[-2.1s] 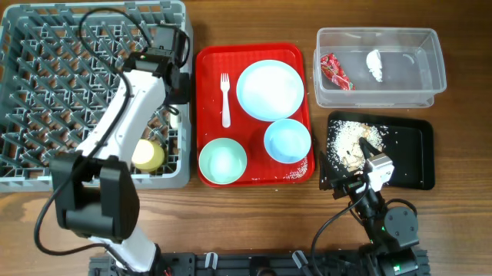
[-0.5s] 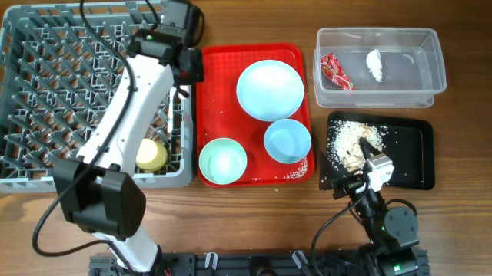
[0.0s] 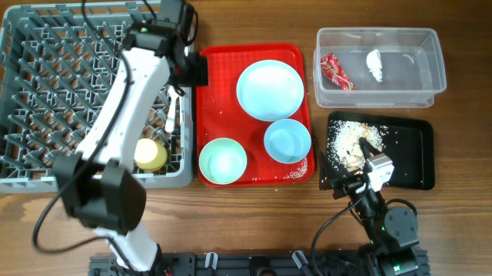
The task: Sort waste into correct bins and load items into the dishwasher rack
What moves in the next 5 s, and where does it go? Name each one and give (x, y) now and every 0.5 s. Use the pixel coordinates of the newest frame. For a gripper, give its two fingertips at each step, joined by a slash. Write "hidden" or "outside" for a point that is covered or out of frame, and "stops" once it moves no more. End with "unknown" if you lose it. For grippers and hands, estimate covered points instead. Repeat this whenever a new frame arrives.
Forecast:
light blue bowl: (288, 141) (288, 141) (288, 141) (282, 143) hidden (137, 85) (140, 89) (141, 102) (146, 109) (165, 123) (165, 123)
robot's left gripper: (169, 80)/(201, 79) (220, 91)/(238, 89) (258, 138)/(271, 139) (236, 113)/(236, 113) (116, 86)/(116, 86) (141, 86)/(144, 86) (127, 96)/(127, 96) (127, 119)/(127, 119) (128, 123)/(143, 116) (118, 98)/(140, 87) (202, 123)/(223, 124)

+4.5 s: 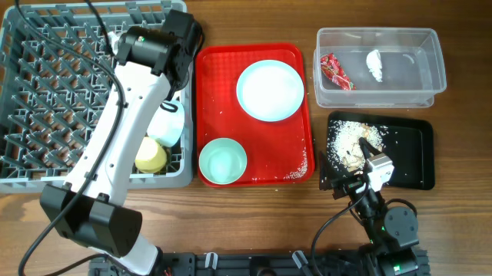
mint green bowl: (223, 161) (223, 161) (223, 161) (223, 161) (223, 161) (215, 132) (158, 104) (109, 94) (113, 91) stops
robot's left gripper: (118, 98)/(140, 87) (202, 123)/(223, 124) (214, 159)/(231, 158) (237, 164)/(246, 165) (194, 164)/(209, 162) (225, 156)/(225, 156) (122, 97)/(122, 97) (96, 103)/(96, 103) (112, 101)/(122, 100) (91, 97)/(115, 84) (82, 112)/(100, 96)

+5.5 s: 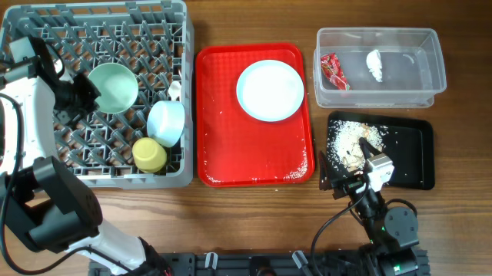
mint green bowl: (112, 88) (105, 80) (109, 80) (115, 92) (113, 93) (111, 88) (111, 87) (112, 90) (118, 86) (125, 89) (137, 94)
robot's left gripper: (98, 107)/(98, 107) (84, 90)/(84, 90) (101, 89)/(101, 89) (105, 107)/(105, 107) (103, 110)/(103, 110) (104, 97)/(105, 97) (108, 105)/(108, 105) (104, 105)/(104, 105) (106, 100)/(106, 100) (108, 109)/(124, 108) (131, 94)/(163, 81)

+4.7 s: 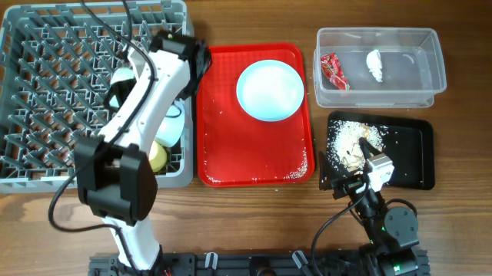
mint green bowl: (128, 90) (144, 97) stops
light blue plate: (270, 90) (270, 90) (270, 90) (256, 92) (169, 72) (82, 68) (73, 95) (82, 102) (90, 107) stops
robot's left gripper: (107, 106)/(132, 101) (176, 73)/(205, 63) (229, 97)/(248, 94) (235, 106)/(235, 106) (151, 70)/(151, 70) (44, 100)/(44, 100) (52, 109)/(52, 109) (57, 114)/(69, 109) (56, 101)/(92, 84) (116, 112)/(164, 97) (127, 84)/(174, 73)

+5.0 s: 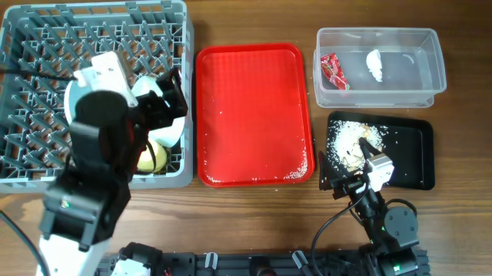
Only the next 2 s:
robot's left gripper: (127, 84)/(174, 73) (123, 131)/(164, 128) (138, 147)/(175, 146) (144, 148)/(180, 148) (145, 150)/(181, 149)

